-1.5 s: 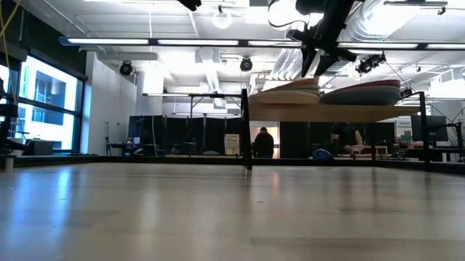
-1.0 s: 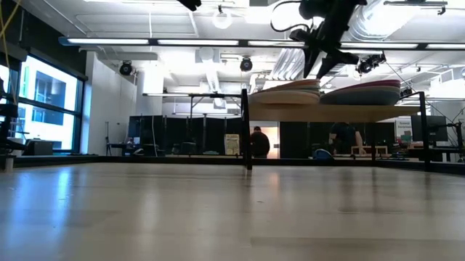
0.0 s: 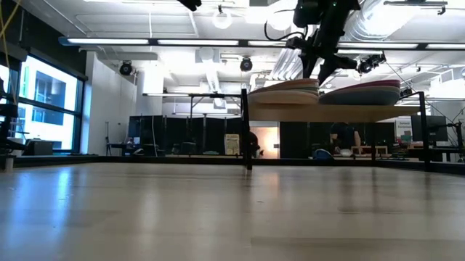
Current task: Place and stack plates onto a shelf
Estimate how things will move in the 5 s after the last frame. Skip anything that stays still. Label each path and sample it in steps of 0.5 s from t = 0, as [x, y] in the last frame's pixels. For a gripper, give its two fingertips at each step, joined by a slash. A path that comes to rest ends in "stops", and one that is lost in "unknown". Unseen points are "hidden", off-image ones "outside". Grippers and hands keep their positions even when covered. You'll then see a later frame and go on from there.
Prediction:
robot's left gripper: [195, 10]/[199, 6] [195, 10]/[199, 6] [195, 10]/[199, 6] [195, 10]/[199, 6] [195, 10]/[199, 6] [194, 12]/[199, 8] outside outside stops
robot's right gripper: [305, 86]/[314, 89] [312, 81]/[321, 84] [311, 77]/[320, 80] [310, 81]/[319, 84] [311, 72]/[320, 75] [296, 60]/[306, 66] [277, 76]/[287, 81] [284, 91]/[294, 94] [295, 96]/[304, 97] [294, 80]/[304, 83] [298, 74]/[307, 76]

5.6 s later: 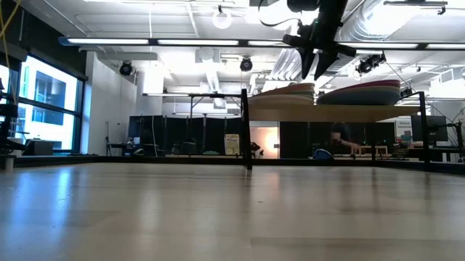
robot's left gripper: outside outside [125, 14]/[128, 8] [120, 38]/[120, 31] [119, 59]/[117, 53] [115, 85]/[110, 80] [115, 89]/[109, 85] [116, 92]/[110, 91] stops
robot's right gripper: [305, 79]/[314, 80] [306, 53]/[314, 56] [303, 21]/[310, 26] [284, 10]/[286, 19] [303, 21]/[302, 32] [318, 34]/[314, 46] [329, 45]/[323, 56] [350, 77]/[341, 86] [368, 95]/[355, 103] [377, 115]/[366, 126] [368, 132]/[361, 140]

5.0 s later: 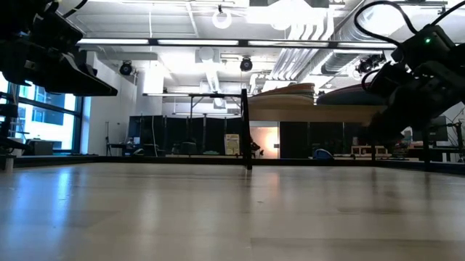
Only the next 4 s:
robot's left gripper: [116, 92]/[110, 91] [116, 82]/[110, 80] [115, 72]/[110, 69] stops
robot's right gripper: [368, 132]/[361, 140] [366, 130]/[360, 138] [367, 66]/[358, 76] [392, 24]/[377, 37] [398, 17]/[382, 31] stops

